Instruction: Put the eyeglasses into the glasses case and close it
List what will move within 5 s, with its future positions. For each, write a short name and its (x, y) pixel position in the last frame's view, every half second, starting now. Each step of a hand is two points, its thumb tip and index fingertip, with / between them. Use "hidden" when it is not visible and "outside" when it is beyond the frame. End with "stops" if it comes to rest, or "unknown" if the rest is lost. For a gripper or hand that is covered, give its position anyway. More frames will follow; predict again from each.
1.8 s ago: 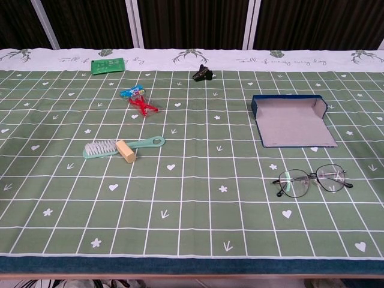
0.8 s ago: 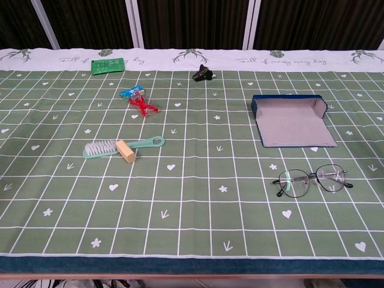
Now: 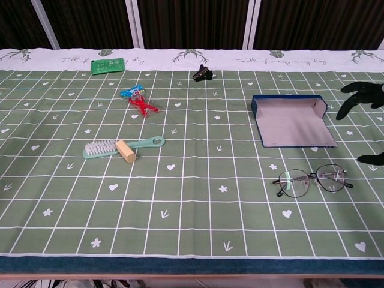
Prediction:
black-framed eyeglasses: (313, 181) (313, 181) (313, 181) (313, 181) (313, 181) (311, 179) (311, 180) (310, 181) (307, 164) (304, 129) (303, 117)
five-fingered robot hand: (358, 159)/(338, 118) (329, 170)/(320, 147) (321, 179)/(317, 160) (312, 180)/(310, 166) (309, 176)/(310, 169) (308, 175)/(310, 170) (308, 175)/(310, 172) (306, 176)/(308, 172) (304, 159)/(306, 155) (302, 124)/(303, 120) (301, 113)/(302, 110)

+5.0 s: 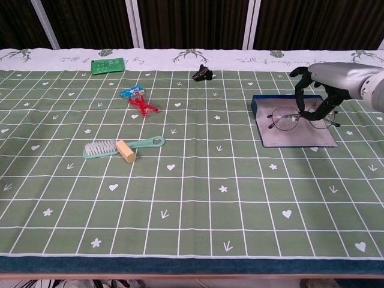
black-framed eyeglasses: (303, 118) (303, 107) (299, 108) (295, 111) (290, 112) (292, 113) stops
five-fingered robot hand: (301, 113)/(302, 110) (301, 102)/(301, 99) (297, 104)/(298, 101) (292, 108)/(293, 105) (288, 108)/(289, 105) (291, 109)/(290, 106) (294, 109)/(288, 102) (304, 119)/(288, 93) (314, 121)/(294, 97) (319, 121)/(298, 106) (315, 123)/(295, 112)

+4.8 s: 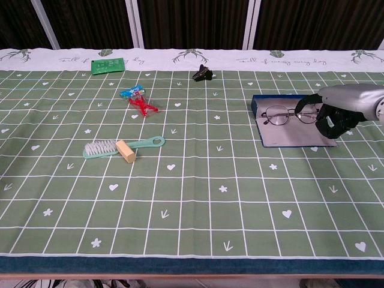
five-fingered robot hand: (317, 123)/(296, 112) (313, 124)/(292, 110) (312, 124)/(292, 111) (311, 124)/(291, 111) (311, 121)/(292, 107) (311, 118)/(292, 102) (309, 115)/(290, 95) (311, 133)/(291, 89) (307, 142)/(289, 101) (300, 146)/(284, 110) (301, 147)/(286, 114)

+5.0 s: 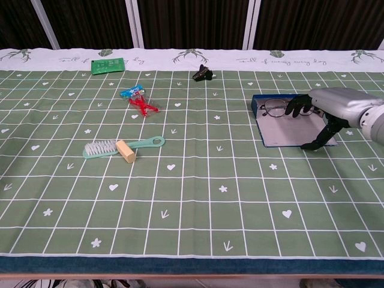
black-framed eyeglasses: (290, 107) (290, 107) (290, 107) (289, 103) (288, 100) (286, 94) (285, 92) (285, 92) (285, 92) (283, 100) (282, 112)
blue glasses case: (292, 120) (292, 120) (292, 119) (291, 114) (289, 106) (287, 99) (287, 97) (287, 97) (286, 97) (286, 101) (288, 113)
five-fingered robot hand: (301, 147)/(286, 114) (301, 147)/(287, 116) (301, 146)/(288, 119) (299, 137)/(289, 118) (297, 125)/(288, 108) (296, 115)/(289, 102) (292, 108)/(287, 97) (292, 105)/(291, 99) (291, 106)/(291, 99) (293, 109)/(291, 101) (300, 115)/(297, 108)

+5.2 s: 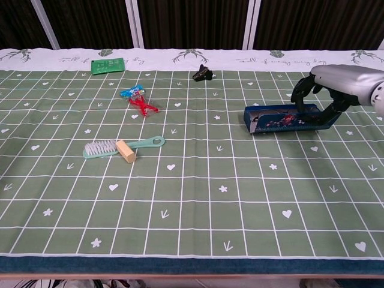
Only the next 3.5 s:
blue glasses case: (289, 119) (287, 118) (283, 115) (284, 112) (283, 114) stops
five-fingered robot hand: (302, 119)/(301, 112) (294, 114)/(293, 107) (288, 105)/(288, 98) (288, 101)/(288, 94) (286, 101)/(277, 86) (286, 100)/(271, 74) (321, 95)/(307, 47) (370, 91)/(357, 21)

